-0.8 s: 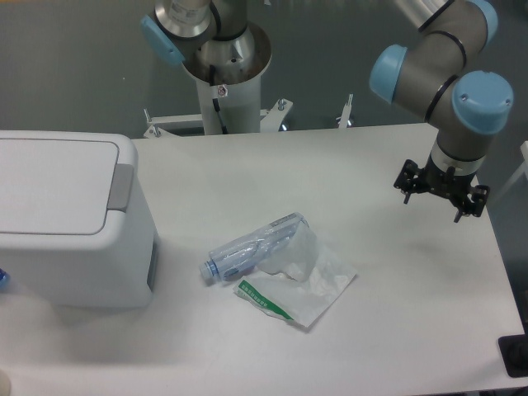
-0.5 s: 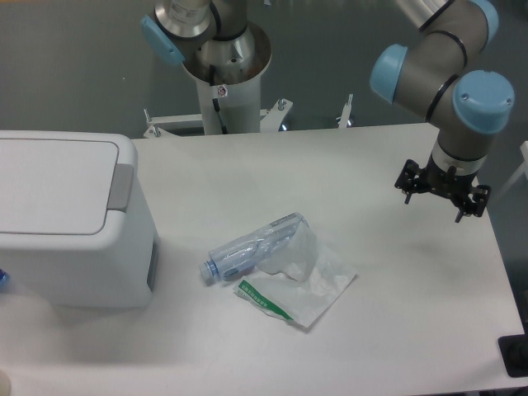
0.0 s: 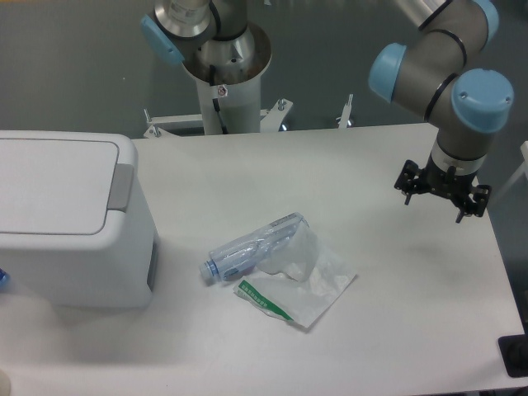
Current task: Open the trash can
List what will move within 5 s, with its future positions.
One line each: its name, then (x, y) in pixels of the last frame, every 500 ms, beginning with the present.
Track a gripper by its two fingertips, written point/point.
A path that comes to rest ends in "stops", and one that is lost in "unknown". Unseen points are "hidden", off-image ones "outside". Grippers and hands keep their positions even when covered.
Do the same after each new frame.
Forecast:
gripper: (458, 218)/(410, 202) (439, 228)/(389, 214) (396, 243)/(345, 235) (346, 253)/(295, 249) (269, 231)/(211, 218) (198, 208)/(138, 191) (186, 205)/(127, 189) (187, 207)/(130, 191) (184, 208)/(127, 192) (185, 210)/(128, 194) (187, 213)/(126, 196)

